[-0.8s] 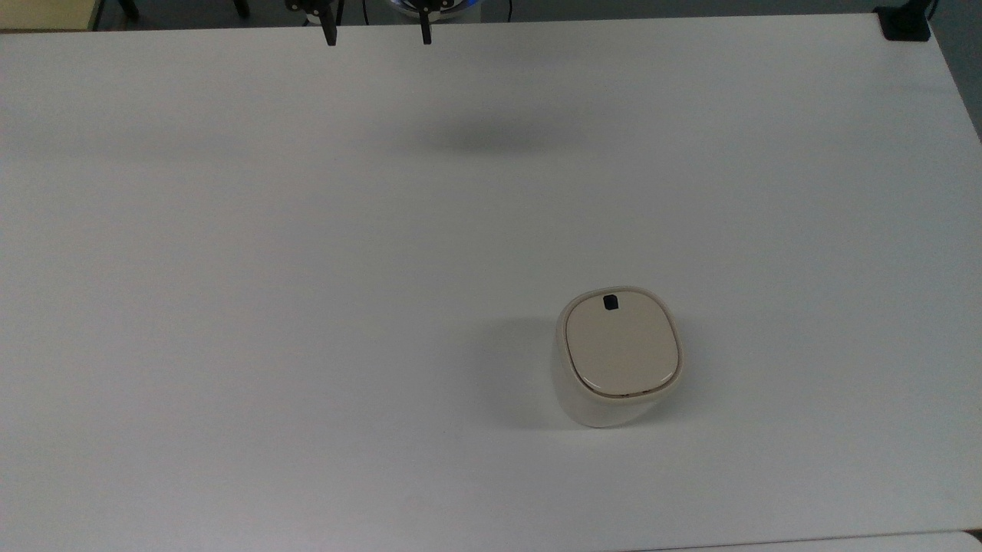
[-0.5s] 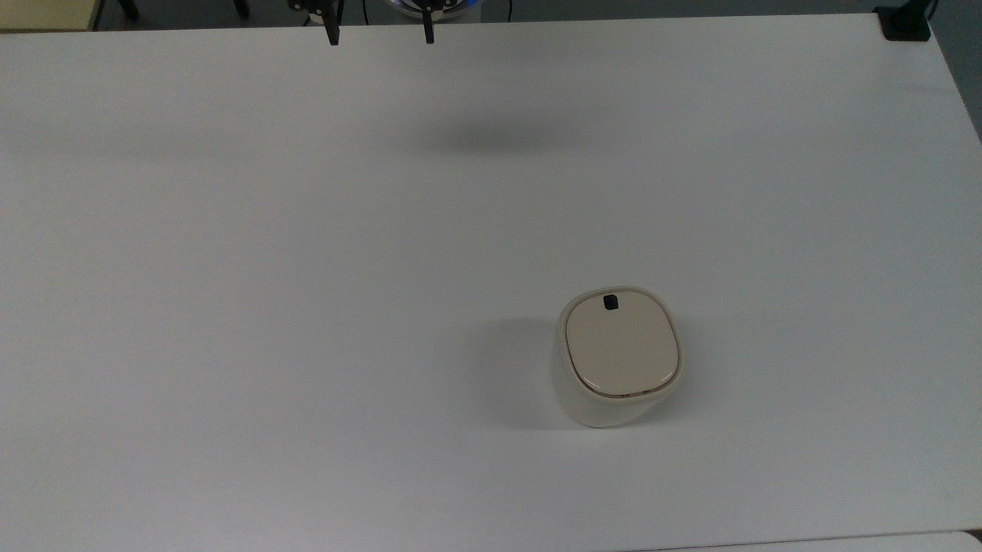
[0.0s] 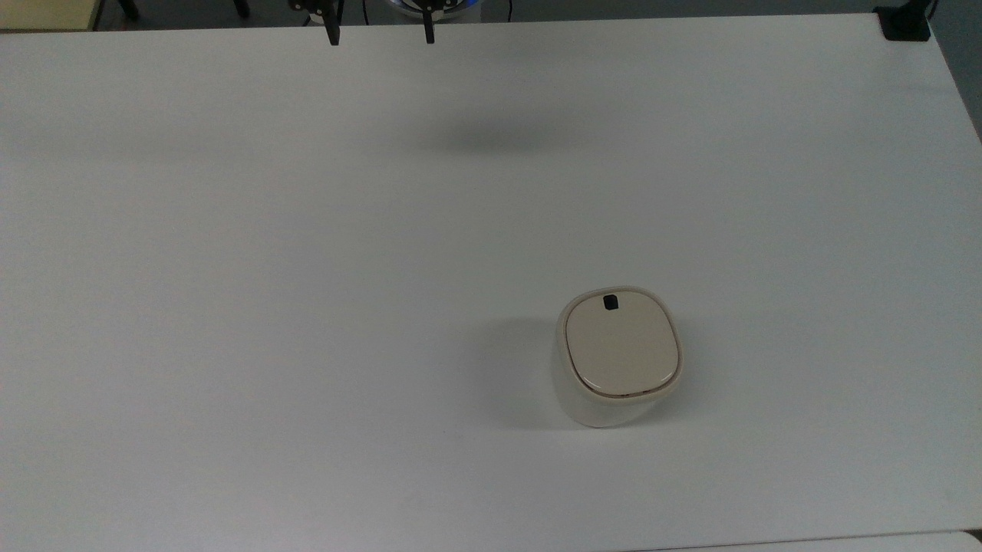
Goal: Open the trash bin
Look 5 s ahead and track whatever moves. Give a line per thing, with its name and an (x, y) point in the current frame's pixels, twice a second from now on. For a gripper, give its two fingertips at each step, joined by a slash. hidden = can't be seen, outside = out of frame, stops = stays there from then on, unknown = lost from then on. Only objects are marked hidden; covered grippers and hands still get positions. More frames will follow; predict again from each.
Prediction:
gripper: (339, 42)/(425, 41) (339, 44)/(425, 40) (340, 55)/(424, 39) (397, 100)/(421, 96) (510, 212)/(511, 212) (578, 285)/(579, 285) (604, 310)/(605, 310) (610, 319)/(611, 319) (525, 241)/(553, 250) (440, 78)/(521, 105) (399, 23)/(483, 41)

